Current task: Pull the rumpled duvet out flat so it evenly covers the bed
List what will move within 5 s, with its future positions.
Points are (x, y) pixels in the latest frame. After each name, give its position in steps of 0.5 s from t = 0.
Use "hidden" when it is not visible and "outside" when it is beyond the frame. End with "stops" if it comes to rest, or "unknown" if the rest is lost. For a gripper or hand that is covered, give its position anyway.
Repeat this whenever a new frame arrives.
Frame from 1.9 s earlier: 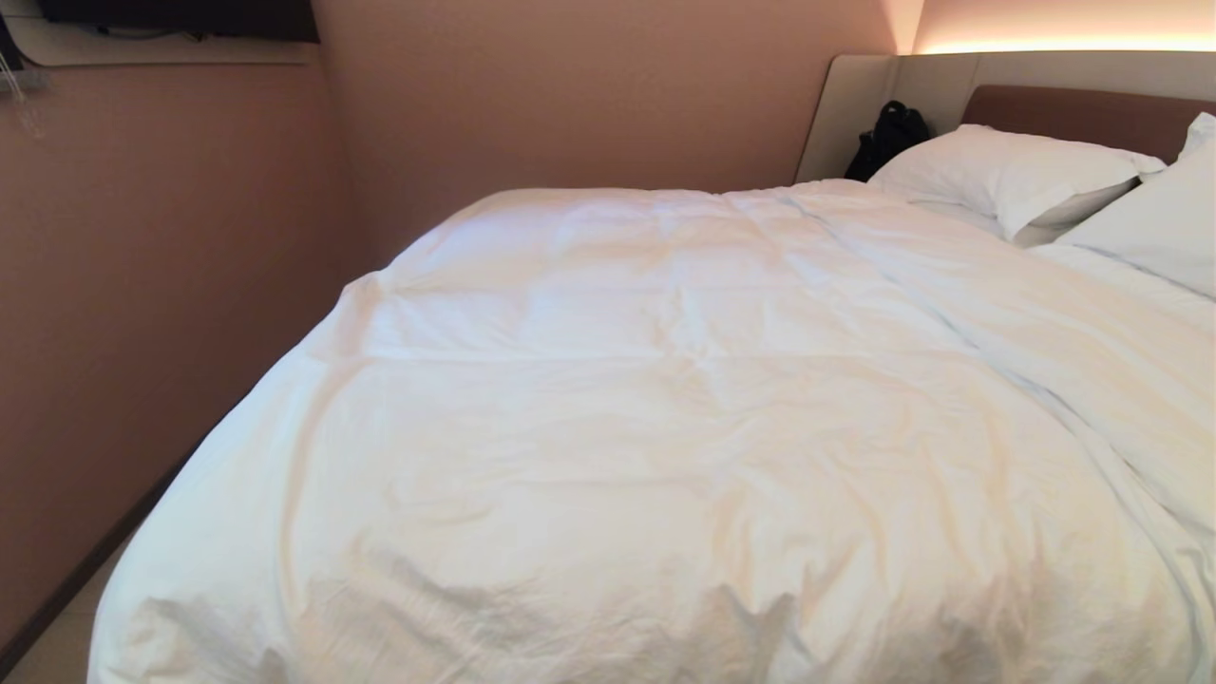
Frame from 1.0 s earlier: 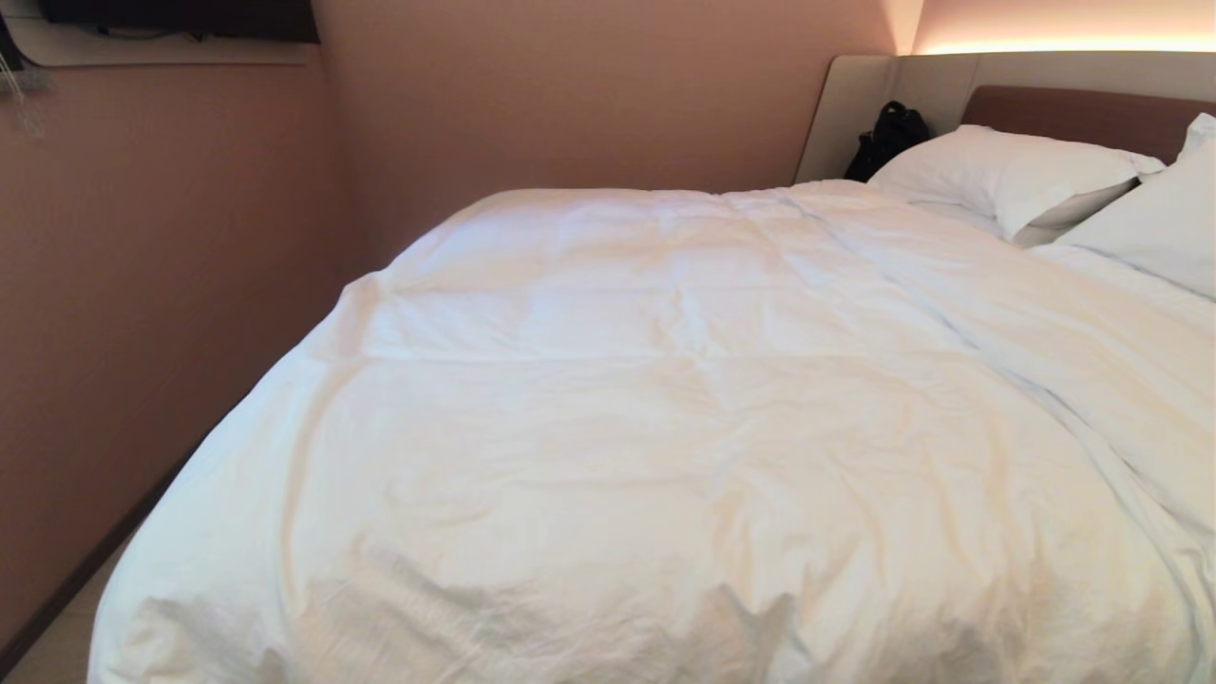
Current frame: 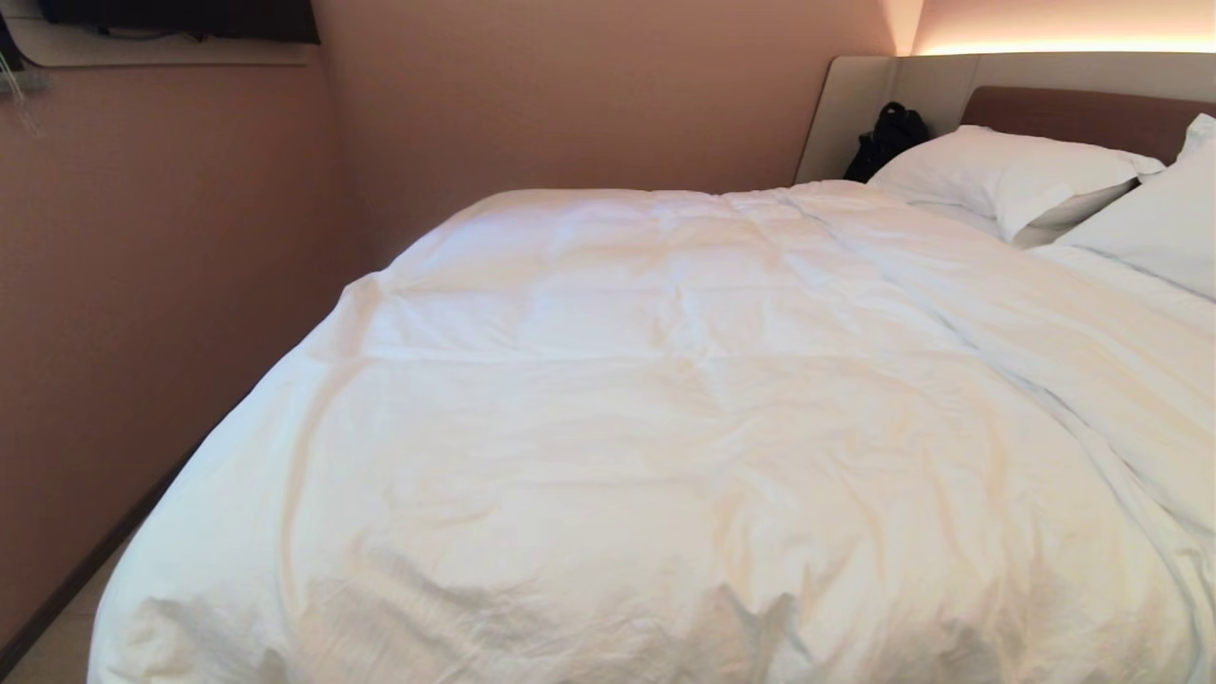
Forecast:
white duvet: (669, 452) (669, 452) (669, 452) (669, 452) (669, 452) (669, 452) (669, 452) (669, 452) (662, 452) (637, 454) (610, 456)

